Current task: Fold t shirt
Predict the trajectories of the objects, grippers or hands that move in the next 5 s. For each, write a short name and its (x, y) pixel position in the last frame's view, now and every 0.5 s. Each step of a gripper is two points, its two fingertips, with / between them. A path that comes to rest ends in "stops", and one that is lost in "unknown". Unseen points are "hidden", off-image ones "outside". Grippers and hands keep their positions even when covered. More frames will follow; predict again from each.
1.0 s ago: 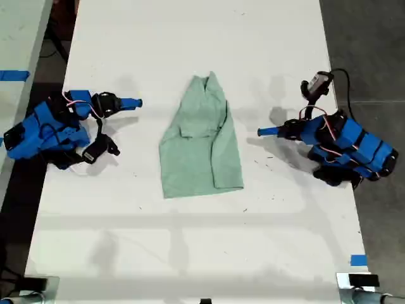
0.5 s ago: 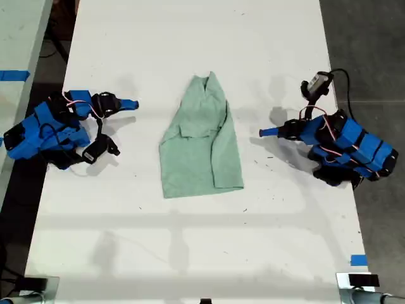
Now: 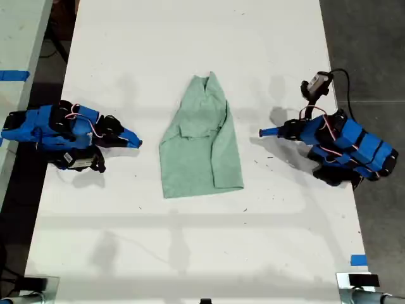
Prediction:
green t-shirt: (202, 144) (202, 144) (197, 145) (191, 146) (186, 147) (189, 144) (192, 141) stops
robot's left gripper: (138, 145)/(138, 145) (153, 159)/(154, 159) (166, 172)/(177, 170) (163, 174)/(172, 173) (153, 168)/(154, 168) (181, 161)/(182, 161) (193, 171)/(205, 174) (195, 141)/(201, 142) (149, 81)/(149, 81) (138, 100)/(138, 100) (135, 98)/(135, 98)
robot's right gripper: (278, 136)/(264, 133) (278, 135)/(265, 133) (278, 135)/(265, 133) (278, 135)/(265, 133) (278, 135)/(266, 133) (278, 135)/(266, 133) (278, 135)/(266, 133) (278, 135)/(267, 133) (278, 135)/(268, 133) (278, 135)/(269, 133) (278, 135)/(275, 135)

